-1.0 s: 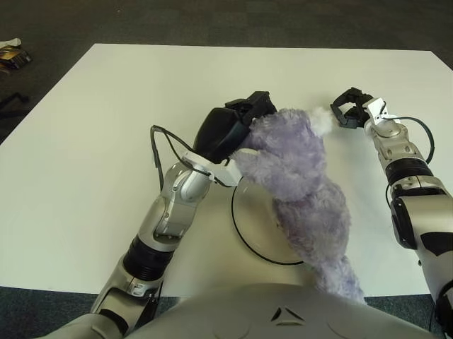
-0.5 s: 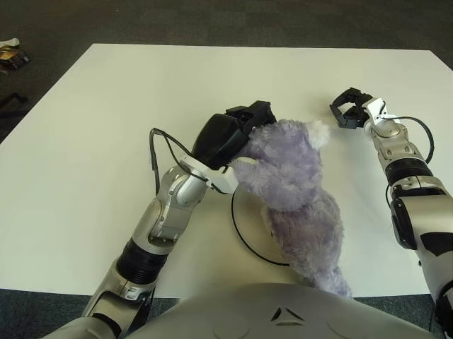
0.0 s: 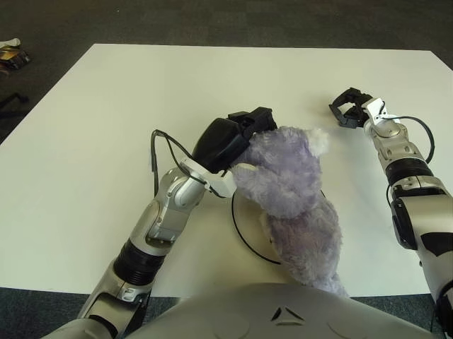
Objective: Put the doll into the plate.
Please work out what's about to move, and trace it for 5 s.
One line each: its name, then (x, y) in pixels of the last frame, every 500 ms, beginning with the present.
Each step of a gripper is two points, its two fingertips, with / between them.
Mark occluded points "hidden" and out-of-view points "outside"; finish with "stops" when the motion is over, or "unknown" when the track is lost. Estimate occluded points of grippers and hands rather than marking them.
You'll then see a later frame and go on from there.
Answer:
left gripper: (258, 162)/(277, 137) (255, 167)/(274, 141) (251, 176)/(276, 137) (248, 187)/(280, 130) (238, 184)/(270, 115) (217, 167)/(245, 93) (197, 125)/(208, 60) (185, 88)/(182, 41) (192, 79)/(192, 61) (195, 81)/(199, 72) (203, 89)/(208, 81)

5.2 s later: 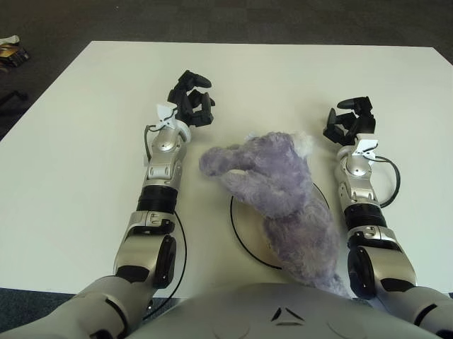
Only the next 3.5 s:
left gripper: (207, 93)/(212, 85) (207, 97)/(212, 94) (210, 100)/(214, 97) (209, 101)/(213, 98) (208, 103)/(212, 99) (204, 106)/(207, 103) stops
right gripper: (332, 108)/(337, 106) (335, 109)/(340, 107) (334, 111)/(338, 109) (332, 113)/(335, 111) (330, 115)/(333, 113) stops

